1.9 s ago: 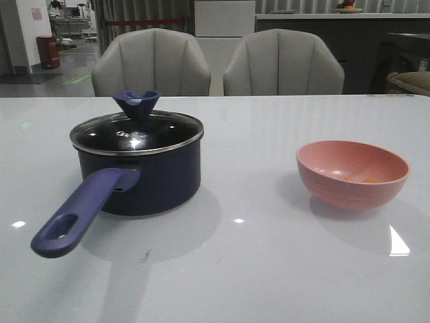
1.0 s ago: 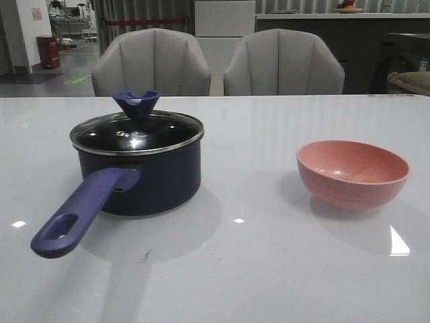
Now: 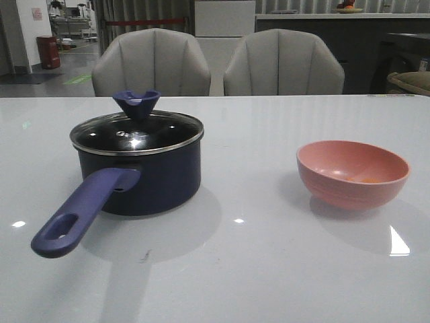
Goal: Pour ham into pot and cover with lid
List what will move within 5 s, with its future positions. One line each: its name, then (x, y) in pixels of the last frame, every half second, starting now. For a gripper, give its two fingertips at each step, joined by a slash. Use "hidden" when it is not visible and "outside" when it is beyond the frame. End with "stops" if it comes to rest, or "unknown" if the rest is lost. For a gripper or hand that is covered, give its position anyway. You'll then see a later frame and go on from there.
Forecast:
glass lid with blue knob: (137, 128) (137, 128) (137, 128) (137, 128) (137, 128) (137, 128) (137, 128) (137, 128) (137, 128) (136, 120) (125, 104)
left gripper: outside outside outside outside outside (100, 85)/(164, 87) (105, 94)/(169, 96) (109, 107)/(168, 108) (111, 112)/(166, 113) (110, 102)/(164, 104) (98, 85)/(152, 87)

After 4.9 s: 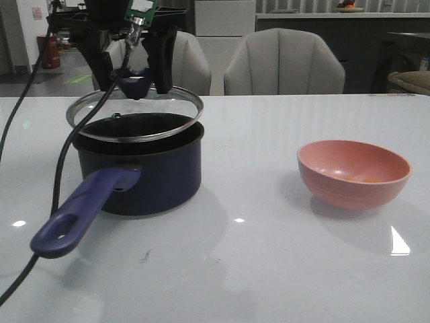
glass lid with blue knob: (134, 110) (85, 81) (30, 100) (8, 160) (8, 189) (9, 194) (9, 200) stops
left gripper: (107, 90)/(162, 93) (57, 61)/(112, 64) outside outside outside outside outside outside outside outside outside

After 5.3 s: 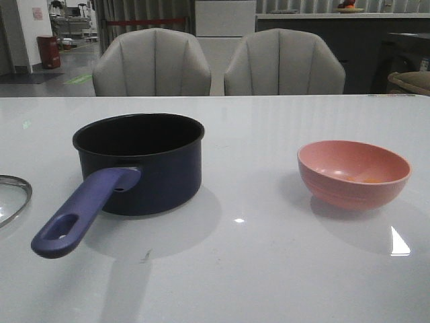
pink bowl: (353, 174) (353, 174) (351, 173) (328, 138) (243, 77) (160, 53) (149, 33) (128, 22) (124, 20) (122, 18) (123, 16)
orange ham slices: (361, 183) (361, 183) (357, 182) (333, 147) (306, 96) hidden (151, 54) (129, 50) (129, 48) (130, 63) (138, 122)
right gripper: outside outside (385, 157)/(418, 158) (361, 137)/(378, 139) (276, 74)/(292, 76) (194, 46)/(210, 47) (172, 19)/(187, 17) (142, 7)/(156, 6) (142, 13)/(157, 16) (143, 21)/(159, 26) (143, 24)/(159, 29)

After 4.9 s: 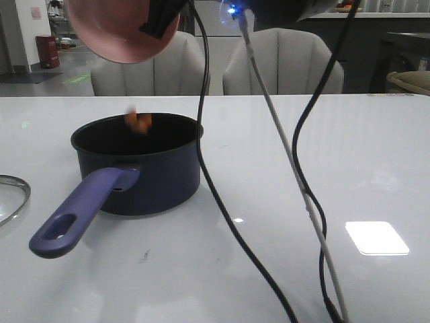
pink bowl: (123, 19) (125, 8) hidden hidden (332, 123) (360, 164) (363, 170) stops
right gripper: (145, 31)/(161, 35) (138, 7)/(154, 13) outside outside (362, 114)/(381, 114) (383, 156)/(409, 153) (384, 100)/(420, 96) outside outside outside outside

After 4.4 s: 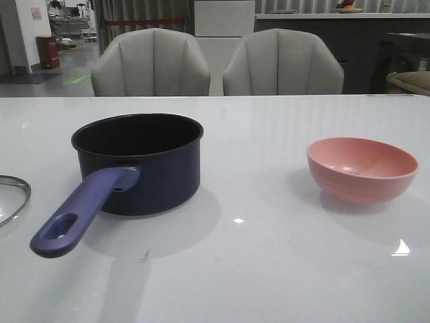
glass lid with blue knob: (9, 200) (9, 200) (9, 200) (9, 200) (9, 200) (10, 196) (10, 191) (11, 185) (10, 173) (51, 94) (115, 112)
left gripper: outside outside outside outside outside outside outside outside outside (20, 77)/(72, 79) (89, 95)/(135, 101)

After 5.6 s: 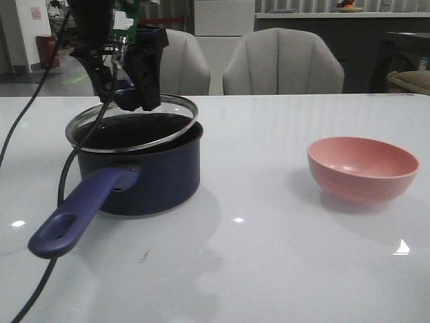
glass lid with blue knob: (132, 119) (132, 119) (131, 124) (133, 126) (137, 126) stops
left gripper: (107, 102)/(151, 109) (108, 102)/(151, 109) (110, 105)/(154, 112) (112, 107)/(158, 112) (111, 101)/(159, 107) (106, 89)/(157, 96) (59, 39)/(110, 45) outside outside outside outside

